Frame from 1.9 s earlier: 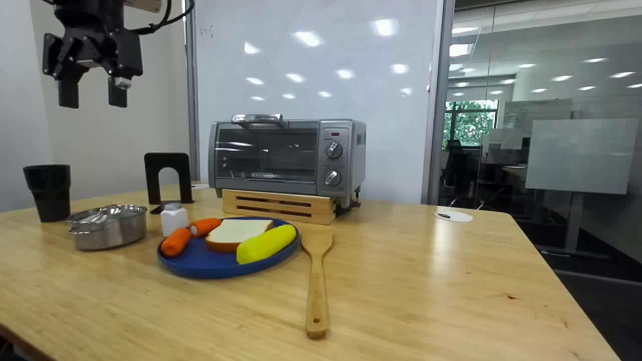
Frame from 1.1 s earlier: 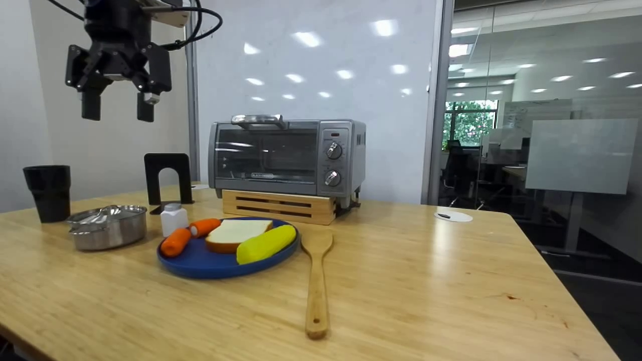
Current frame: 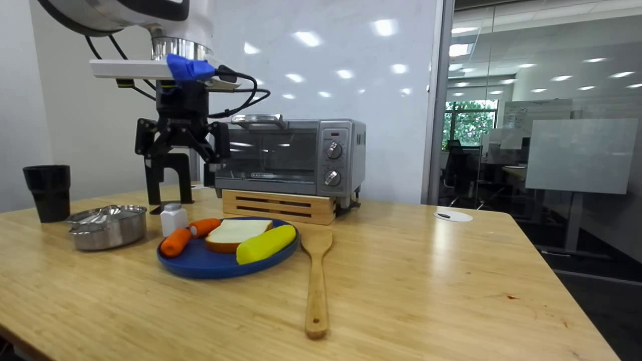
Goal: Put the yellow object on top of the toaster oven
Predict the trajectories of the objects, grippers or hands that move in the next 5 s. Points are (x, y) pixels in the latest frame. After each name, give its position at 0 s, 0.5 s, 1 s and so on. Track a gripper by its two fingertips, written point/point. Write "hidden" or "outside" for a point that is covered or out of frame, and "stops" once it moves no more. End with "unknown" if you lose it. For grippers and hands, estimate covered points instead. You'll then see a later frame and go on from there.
yellow toy corn: (266, 245) (266, 245) (266, 245) (266, 245) (266, 245) (266, 245) (266, 245) (266, 245) (272, 244) (273, 240) (247, 190)
gripper: (207, 185)/(160, 181) (208, 195)/(159, 191) (226, 204)/(177, 201) (259, 220)/(212, 221) (274, 224)/(229, 229) (279, 229)/(235, 234) (283, 236)/(238, 242) (284, 235)/(243, 242) (275, 239)/(257, 243) (273, 237)/(261, 239) (260, 196)/(248, 199)

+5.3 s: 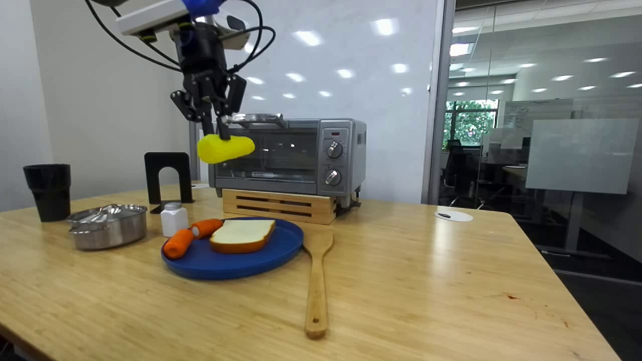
yellow toy corn: (225, 148) (241, 84) (276, 58) (284, 74) (292, 89) (299, 104) (299, 109) stops
gripper: (224, 142)/(212, 145) (242, 64)/(231, 67) (275, 49)/(265, 52) (282, 62)/(274, 64) (296, 81)/(287, 82) (300, 99)/(291, 99) (303, 104)/(291, 105) (306, 92)/(279, 94) (278, 64)/(247, 70) (256, 73)/(223, 77) (240, 126)/(202, 130)

